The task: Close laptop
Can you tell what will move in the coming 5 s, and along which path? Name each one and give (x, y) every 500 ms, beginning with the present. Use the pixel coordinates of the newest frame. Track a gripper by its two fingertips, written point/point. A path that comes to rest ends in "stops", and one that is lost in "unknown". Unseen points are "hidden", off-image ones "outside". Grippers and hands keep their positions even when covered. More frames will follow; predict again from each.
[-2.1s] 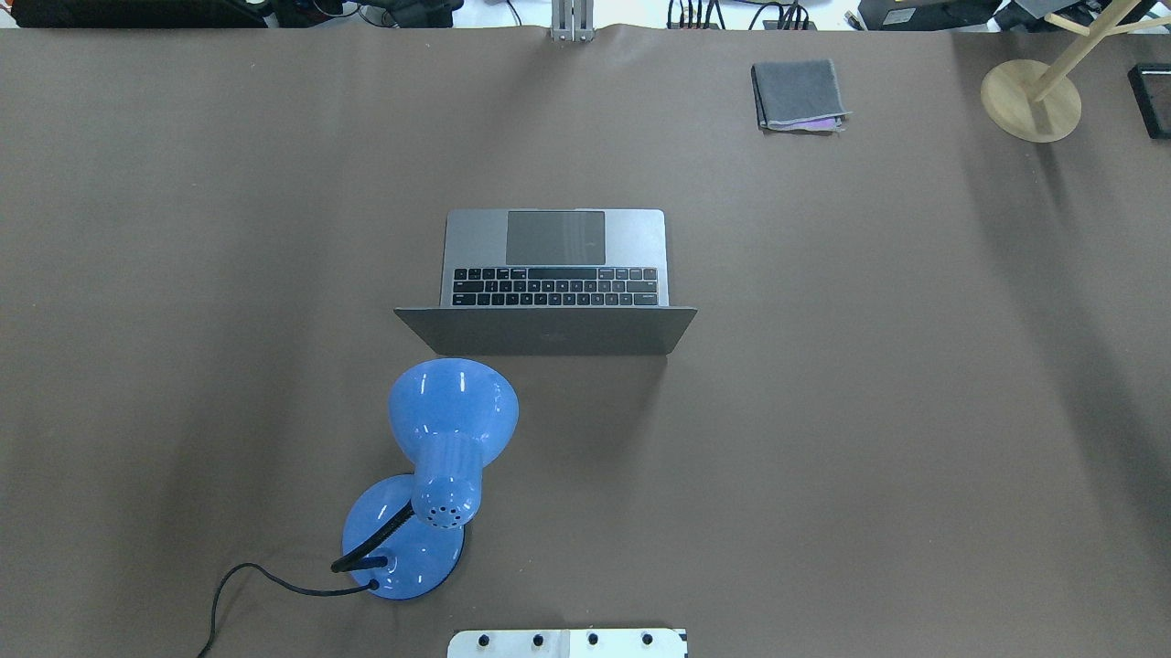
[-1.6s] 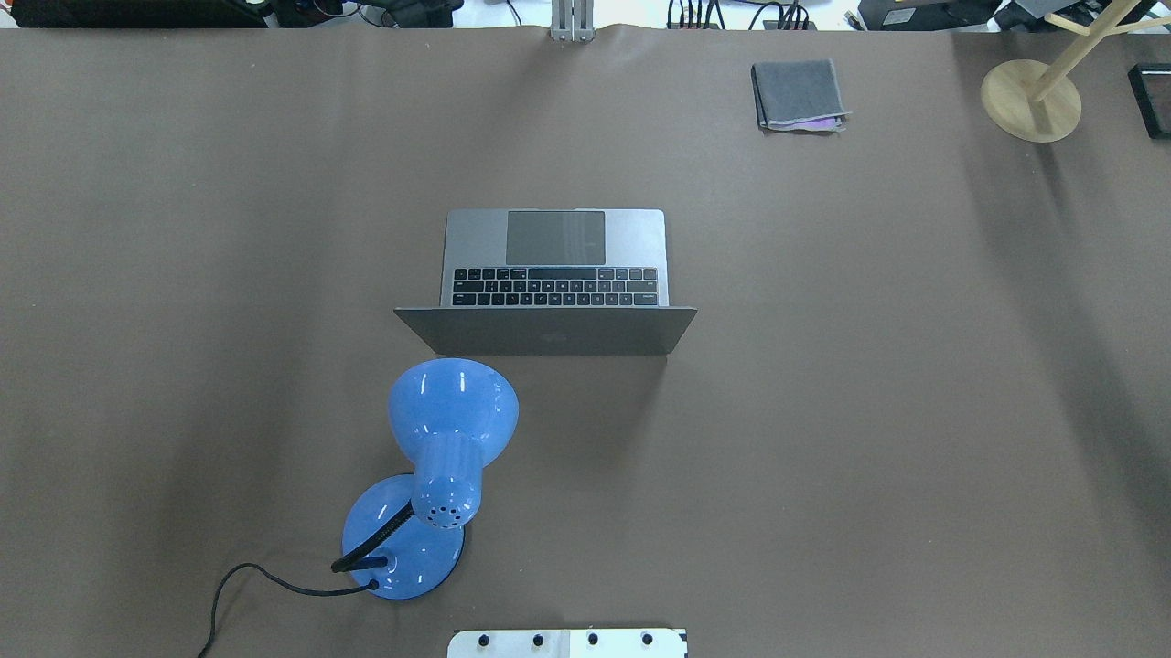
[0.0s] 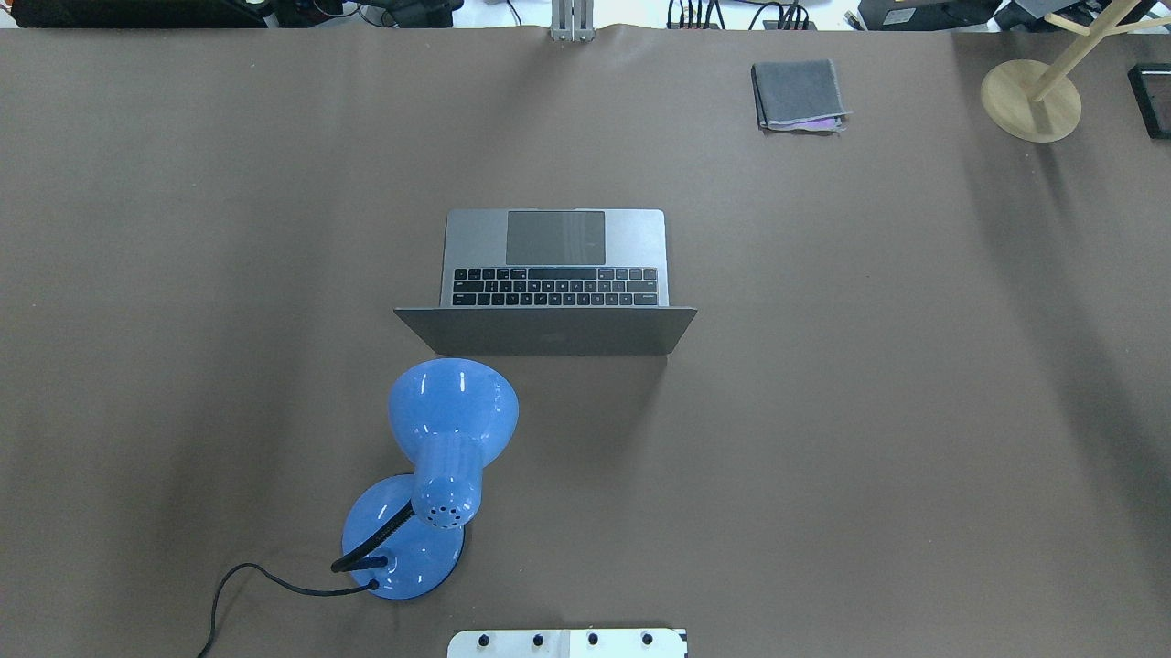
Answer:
robot's left gripper: outside outside outside (104, 182)/(174, 171) (242, 256)/(307, 246) (297, 301)/(341, 294) (338, 357)/(338, 357) (382, 395)/(382, 395) (420, 395)/(420, 395) (455, 382)/(455, 382) (480, 343)/(480, 343)
robot's right gripper: outside (1160, 209)/outside (1019, 154)/(1080, 155) (899, 166)/(957, 175) (802, 226)/(855, 234) (793, 293)/(804, 295) (794, 357)/(794, 357) (756, 414)/(756, 414) (710, 430)/(710, 430) (668, 387)/(668, 387) (647, 306)/(647, 306)

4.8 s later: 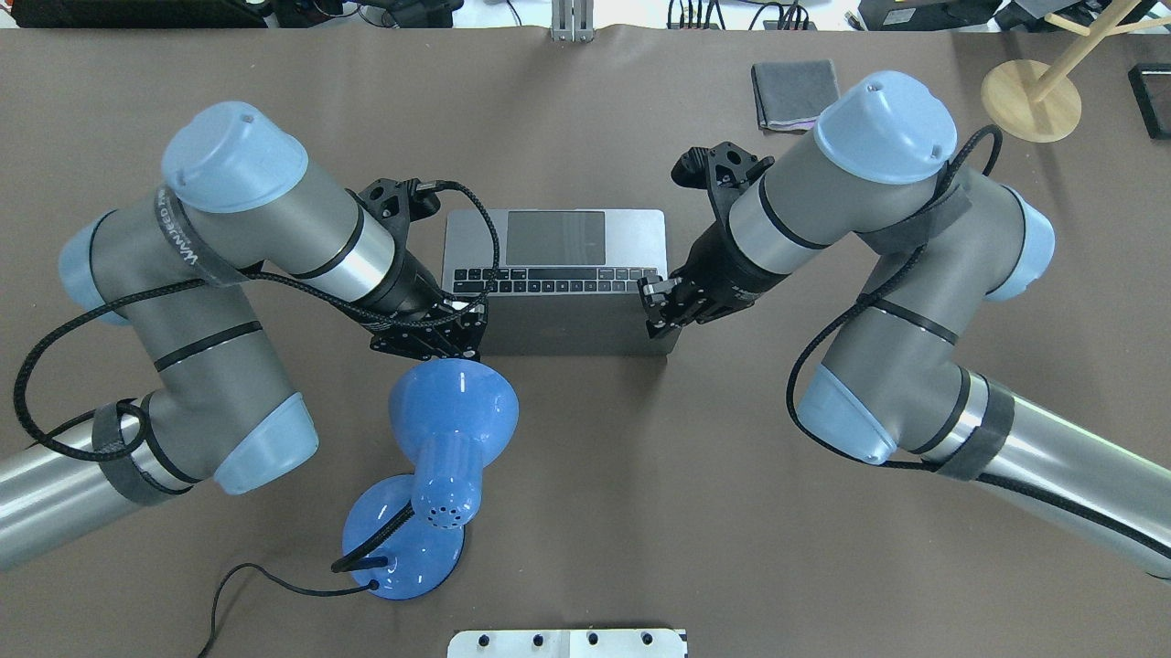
robot's left gripper: (473, 364)/(473, 364) (488, 289)/(488, 289) (485, 238)/(485, 238) (482, 231)/(482, 231) (483, 240)/(483, 240) (487, 244)/(487, 244) (486, 246)/(486, 246) (490, 222)/(492, 221) (396, 193)/(452, 170) (200, 171)/(267, 152) outside/(22, 184)
robot's right gripper: (654, 336)/(654, 336) (647, 270)/(647, 270) (625, 233)/(625, 233) (603, 214)/(603, 214) (600, 230)/(600, 230) (599, 228)/(599, 228) (599, 217)/(599, 217) (615, 178)/(615, 178) (697, 143)/(731, 153) (855, 123)/(924, 143) (1062, 142)/(1135, 136)

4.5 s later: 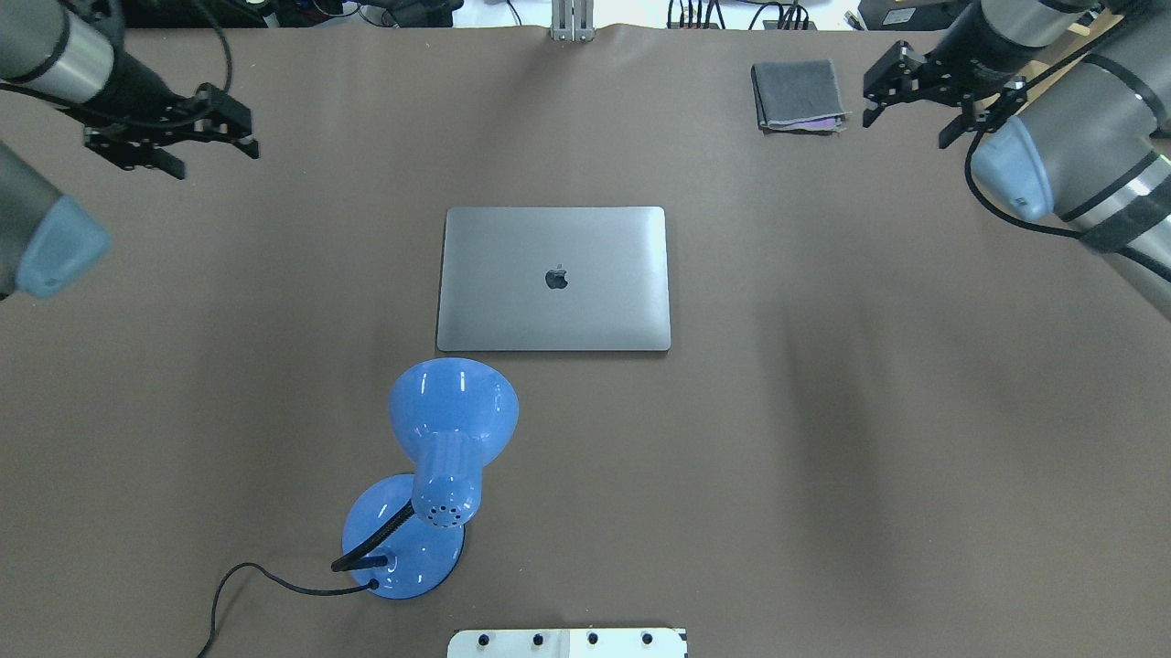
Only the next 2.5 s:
robot's left gripper: (190, 171)/(258, 154) outside/(12, 185) outside outside outside outside
robot's right gripper: (863, 124)/(932, 143) (1071, 143)/(1144, 136) outside outside outside outside

